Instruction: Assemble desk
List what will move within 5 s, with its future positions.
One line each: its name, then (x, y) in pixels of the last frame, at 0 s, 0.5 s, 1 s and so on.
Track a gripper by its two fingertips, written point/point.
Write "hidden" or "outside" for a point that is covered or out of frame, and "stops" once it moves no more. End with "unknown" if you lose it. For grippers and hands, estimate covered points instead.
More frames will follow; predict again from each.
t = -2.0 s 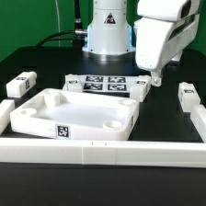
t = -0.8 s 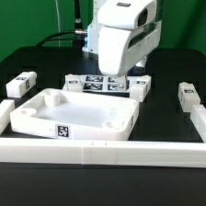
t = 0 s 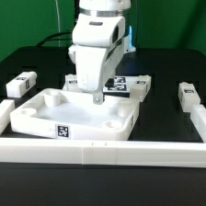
white square tabletop: (79, 115) (79, 115) (79, 115) (78, 116) (84, 117) (99, 121) (112, 123) (125, 125) (139, 126) (141, 127) (140, 127)
gripper: (100, 100)/(108, 87) (101, 110)/(109, 95) (102, 107)/(105, 102) (103, 105)/(104, 104) (107, 104)/(107, 103) (110, 104)/(110, 103) (125, 108)/(125, 107) (141, 110)/(140, 109) (150, 112)/(150, 110) (150, 113)/(149, 109) (149, 108)/(148, 94)

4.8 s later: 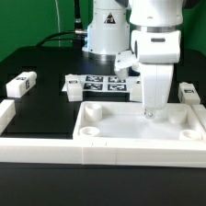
gripper: (150, 114)/(148, 104) (150, 97)/(151, 83) (151, 94)/(156, 82) (146, 93)/(163, 83) (155, 90)/(185, 84) (165, 87)/(199, 86) (174, 89)/outside (172, 91)/(204, 91) (173, 91)/outside (172, 94)/(203, 94) (173, 99)/(203, 99)

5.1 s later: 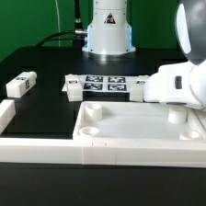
white table leg: hidden hidden hidden hidden (186, 78) (190, 73) (196, 61) (198, 61) (199, 68) (200, 74) (200, 75)
gripper: (172, 99)/(203, 99) (181, 99)/(195, 99) (179, 98)/(193, 98) (180, 77)/(195, 76) (182, 74)/(198, 73) (185, 62)/(202, 60) (189, 55)/outside (193, 46)/outside (195, 48)/outside (192, 53)/outside (192, 54)/outside

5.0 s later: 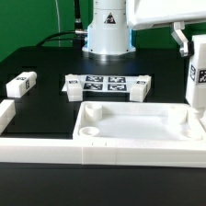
white table leg: (200, 75) (199, 80) (199, 83) (198, 87) (197, 92) (198, 93) (199, 96) (199, 100) stops
gripper: (192, 54)/outside (192, 58)/outside (193, 62)/outside (192, 63)/outside (194, 71)/outside (192, 72)/outside (191, 77)/outside (193, 81)/outside (193, 81)/outside (181, 82)/outside (182, 71)/outside

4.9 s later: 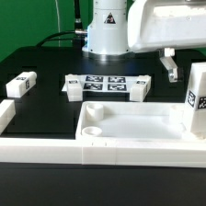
gripper: (181, 77)/outside (185, 59)/outside (181, 62)/outside (181, 65)/outside (184, 74)/outside (181, 83)/outside (193, 82)/outside (193, 81)/outside (193, 80)/outside (191, 79)/outside (191, 78)/outside

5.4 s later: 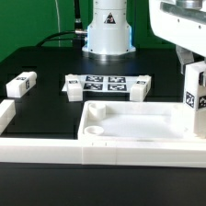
gripper: (191, 76)/(203, 83) (195, 75)/(203, 82) (201, 74)/(204, 82) (196, 72)/outside (186, 75)/outside (184, 76)/outside (178, 79)/outside (190, 79)/outside (190, 78)/outside (189, 78)/outside (191, 77)/outside

